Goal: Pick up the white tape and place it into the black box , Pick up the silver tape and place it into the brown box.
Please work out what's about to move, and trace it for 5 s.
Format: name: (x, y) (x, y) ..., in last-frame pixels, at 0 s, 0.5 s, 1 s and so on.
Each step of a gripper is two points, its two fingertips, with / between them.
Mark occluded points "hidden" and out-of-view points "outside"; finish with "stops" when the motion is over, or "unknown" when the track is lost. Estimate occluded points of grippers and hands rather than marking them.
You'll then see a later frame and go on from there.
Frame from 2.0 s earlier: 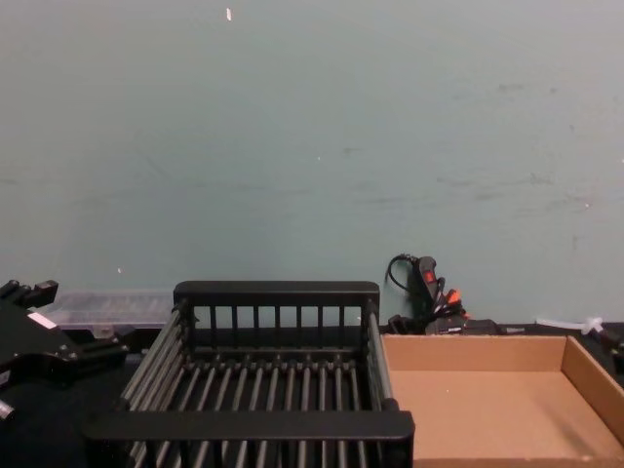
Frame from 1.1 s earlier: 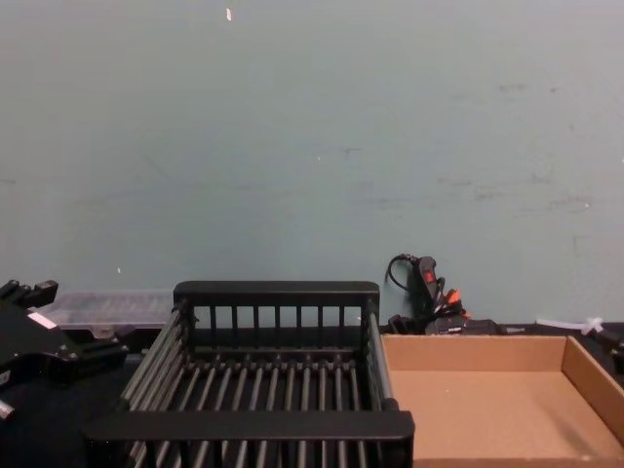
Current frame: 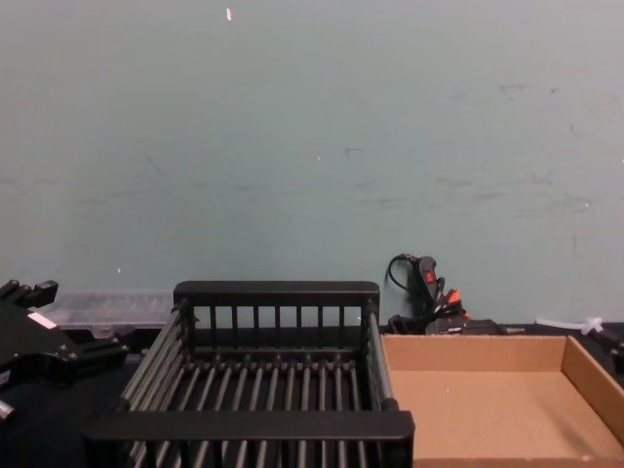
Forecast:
right gripper: (597, 336)/(622, 307) (598, 335)/(622, 306) (598, 330)/(622, 300) (589, 357)/(622, 323) (582, 395)/(622, 355) outside outside outside outside outside outside

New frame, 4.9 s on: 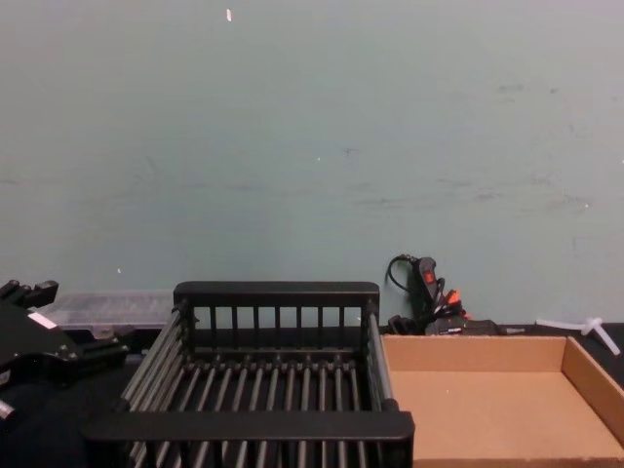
silver tape roll: hidden hidden hidden hidden (532, 355) (527, 357) (518, 360) (510, 363) (511, 375) (515, 389) (517, 397)
right gripper: outside outside outside outside (541, 327)/(556, 317) (535, 329)/(550, 319) (524, 333)/(541, 324) (514, 337)/(531, 328) (503, 340)/(537, 324) (493, 344)/(547, 319) (487, 346)/(553, 316)

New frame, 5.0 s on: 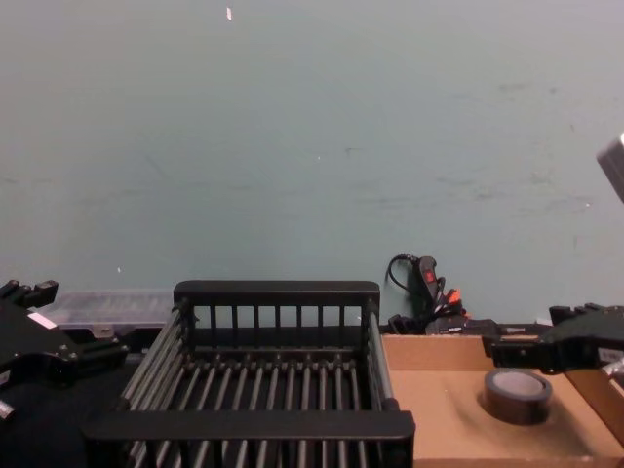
right gripper: (487, 346)/(553, 316) (491, 335)/(558, 304) (507, 397)/(565, 341) (527, 443)/(582, 436) outside outside outside outside outside outside outside

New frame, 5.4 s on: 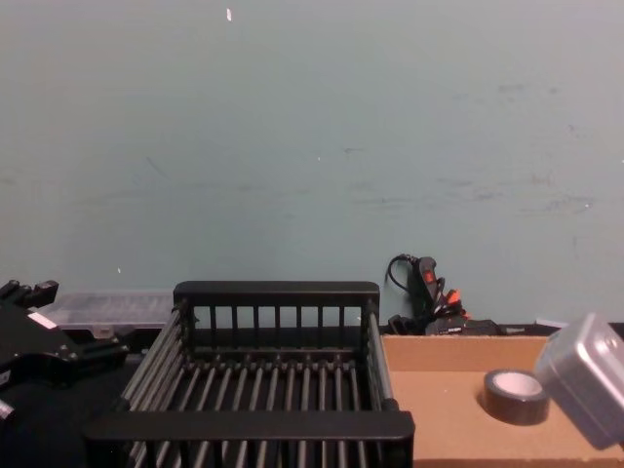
white tape roll: hidden hidden hidden hidden hidden hidden (399, 343) (367, 267) (345, 292) (322, 317) (305, 343)
right gripper: outside outside outside outside outside outside (417, 297)/(428, 289) (390, 235)/(402, 227) (366, 257)/(379, 248) (343, 279)/(356, 269) (321, 298)/(339, 285)

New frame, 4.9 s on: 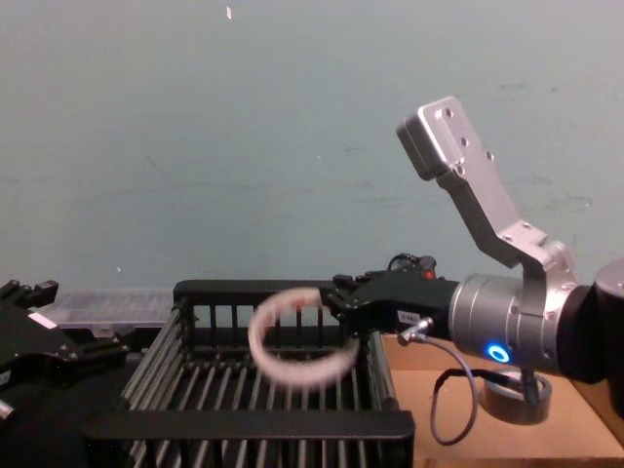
white tape roll: (304, 337) (307, 368) (310, 398) stops
right gripper: (324, 296)/(337, 287) (311, 302)/(348, 279) (297, 308)/(359, 271) (345, 270)/(408, 240) (392, 232)/(458, 208) (463, 255)/(531, 234) (524, 294)/(594, 275) (522, 323)/(592, 304) stops

